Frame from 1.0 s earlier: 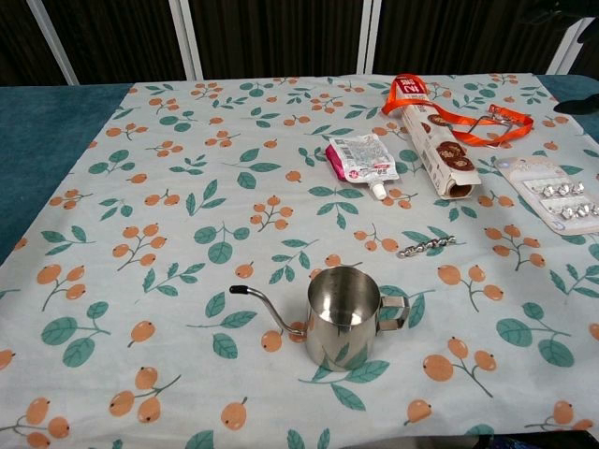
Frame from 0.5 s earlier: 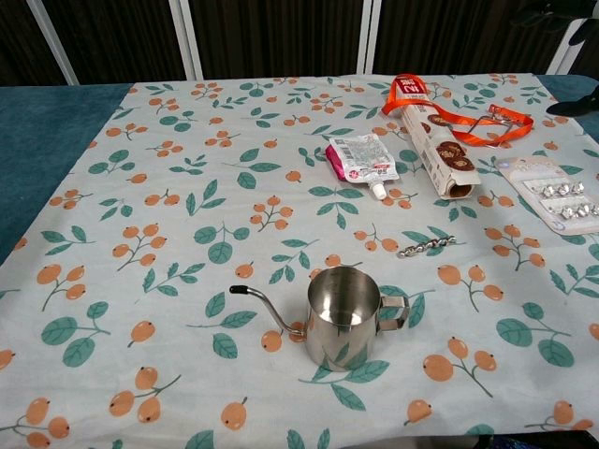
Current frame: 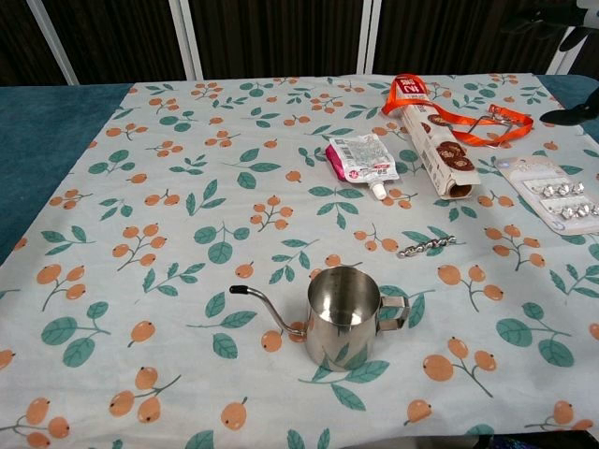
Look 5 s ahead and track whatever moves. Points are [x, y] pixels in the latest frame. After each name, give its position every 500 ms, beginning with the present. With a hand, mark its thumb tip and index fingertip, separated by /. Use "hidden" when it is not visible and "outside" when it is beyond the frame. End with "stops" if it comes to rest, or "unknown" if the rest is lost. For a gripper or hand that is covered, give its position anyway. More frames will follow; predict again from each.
right robot hand: [541, 118]/[502, 30] [509, 166]/[464, 79] [463, 212]/[431, 161] [439, 240]/[417, 211] [438, 247]/[422, 225] [436, 250]/[428, 233] [432, 250]/[426, 238] [430, 250]/[426, 240] [428, 250]/[426, 242] stops

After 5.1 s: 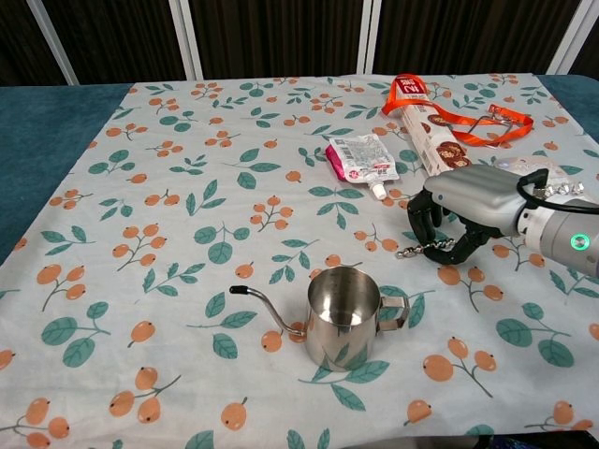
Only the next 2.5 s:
silver beaded hair clip: [425, 248] [426, 249] [429, 250] [449, 202] [457, 126] [436, 71]
right robot hand: [425, 252]/[425, 244] [426, 252]/[427, 244] [428, 253]/[429, 245] [447, 206]/[447, 197] [457, 130]/[456, 120] [435, 77]/[435, 65]

